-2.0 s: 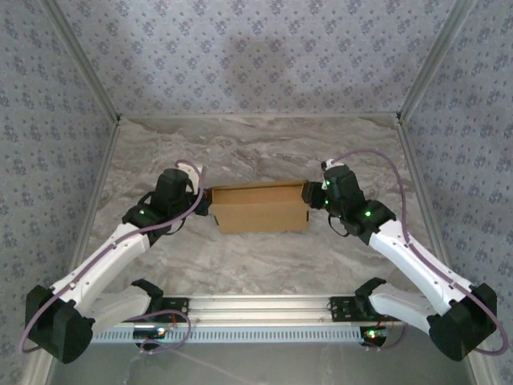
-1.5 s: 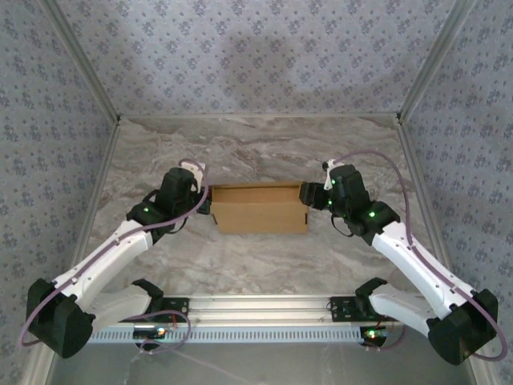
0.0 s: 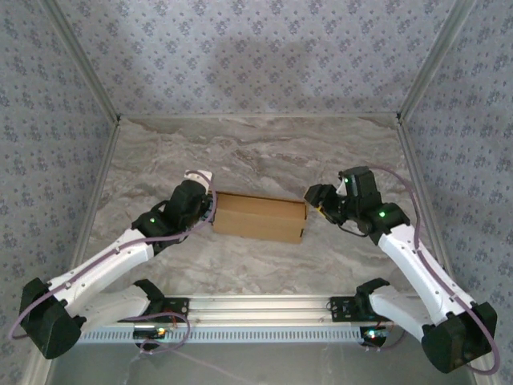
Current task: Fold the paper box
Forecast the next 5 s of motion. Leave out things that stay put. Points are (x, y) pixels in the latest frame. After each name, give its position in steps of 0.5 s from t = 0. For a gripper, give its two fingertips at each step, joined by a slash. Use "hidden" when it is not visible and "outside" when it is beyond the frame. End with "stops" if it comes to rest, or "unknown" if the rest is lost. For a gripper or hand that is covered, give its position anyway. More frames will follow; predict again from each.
robot's left gripper: (210, 195)/(210, 195) (208, 194)/(208, 194) (206, 195)/(206, 195) (199, 199)/(208, 200) (195, 201)/(204, 203) (193, 201)/(210, 201) (198, 198)/(213, 197) (202, 202)/(213, 200) (204, 204)/(212, 202) stops
robot's right gripper: (305, 197)/(315, 206) (298, 201)/(305, 208) (297, 206)/(303, 210) stops

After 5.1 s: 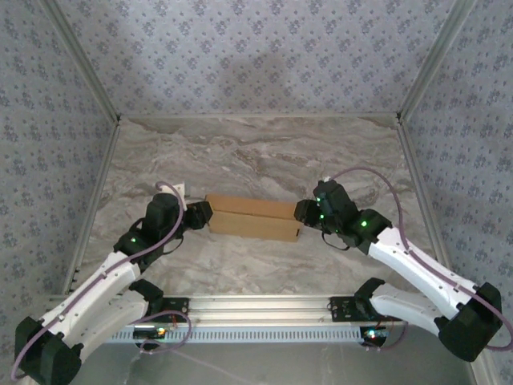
brown cardboard box: (253, 217) (255, 219) (255, 221) (256, 219) (256, 217) (257, 217) (260, 221) (262, 224) stops
robot's left gripper: (203, 208)/(210, 206) (203, 208)/(211, 207) (195, 211)/(209, 209) (195, 214)/(207, 211) (203, 213)/(209, 211) (208, 207)/(208, 207) (207, 216)/(208, 216) (206, 235)/(207, 235) (196, 245)/(211, 245) (177, 185)/(209, 186) (139, 209)/(167, 205)
robot's right gripper: (299, 211)/(308, 214) (303, 215)/(309, 217) (304, 214)/(308, 216) (304, 214)/(309, 216) (304, 213)/(307, 214) (305, 212)/(307, 213) (305, 212)/(307, 212) (308, 238)/(310, 238) (310, 245)/(327, 245) (312, 187)/(343, 187) (341, 197)/(369, 199)

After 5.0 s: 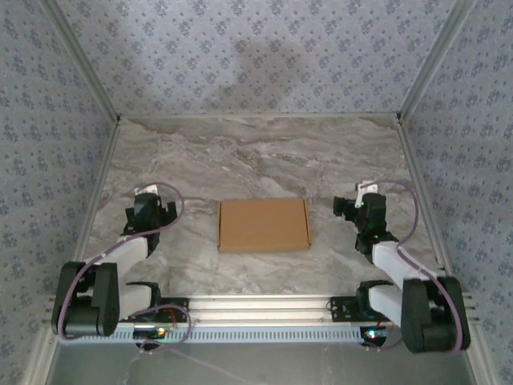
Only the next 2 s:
robot's left gripper: (139, 209)/(167, 205) (145, 187)/(172, 184) stops
robot's right gripper: (341, 197)/(369, 199) (343, 191)/(370, 193) (341, 180)/(368, 181) stops

